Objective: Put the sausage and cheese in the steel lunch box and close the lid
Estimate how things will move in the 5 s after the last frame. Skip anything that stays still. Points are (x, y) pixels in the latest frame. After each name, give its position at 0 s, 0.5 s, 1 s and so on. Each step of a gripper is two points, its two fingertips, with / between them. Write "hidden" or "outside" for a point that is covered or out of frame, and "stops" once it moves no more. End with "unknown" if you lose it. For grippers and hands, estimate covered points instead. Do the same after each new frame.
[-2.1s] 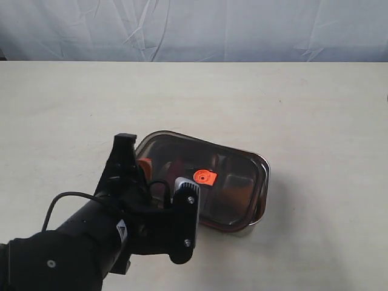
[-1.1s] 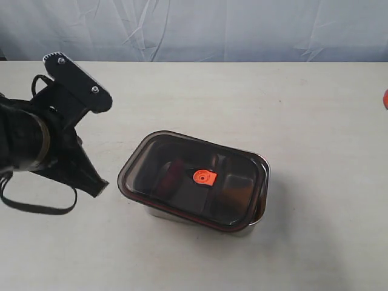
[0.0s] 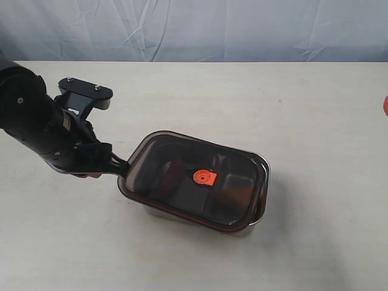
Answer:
dark transparent lid with orange valve: (194, 180) (194, 180) (198, 181) (200, 182) (202, 182) (202, 182) (202, 182) (202, 181) (203, 179) (204, 176) (205, 175)
robot's left gripper: (99, 171)/(99, 172) (104, 172)/(104, 172) (119, 179)/(119, 180) (122, 180)/(122, 180) (124, 185)/(125, 185) (116, 185)/(116, 185) (110, 184)/(111, 184) (110, 184)/(111, 184) (110, 184)/(111, 184) (114, 183)/(114, 183) (123, 176)/(123, 176)
robot's right gripper: (386, 106)/outside (386, 107)/outside (386, 107)/outside (386, 107)/outside outside (323, 160)/(323, 160) (260, 227)/(260, 227) (236, 250)/(236, 250) (245, 239)/(245, 239) (252, 229)/(252, 229) (264, 232)/(264, 232)

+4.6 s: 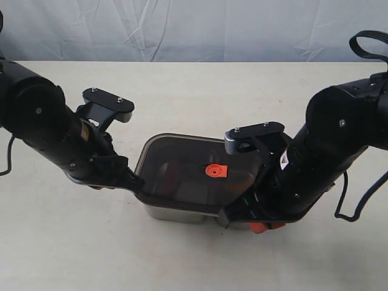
robot's left gripper: (116, 183)/(116, 183) (124, 178)/(125, 178) (132, 187)/(132, 187) (122, 161)/(122, 161) (154, 141)/(154, 141) (153, 160)/(153, 160) (154, 162)/(154, 163) (156, 165)/(156, 165) (154, 114)/(154, 114) outside outside
robot's right gripper: (254, 228)/(254, 228) (266, 229)/(266, 229) (302, 210)/(302, 210) (297, 185)/(297, 185) (252, 178)/(252, 178) (253, 184)/(253, 184) (254, 196)/(254, 196) (253, 196)/(253, 196) (269, 151)/(269, 151) outside outside

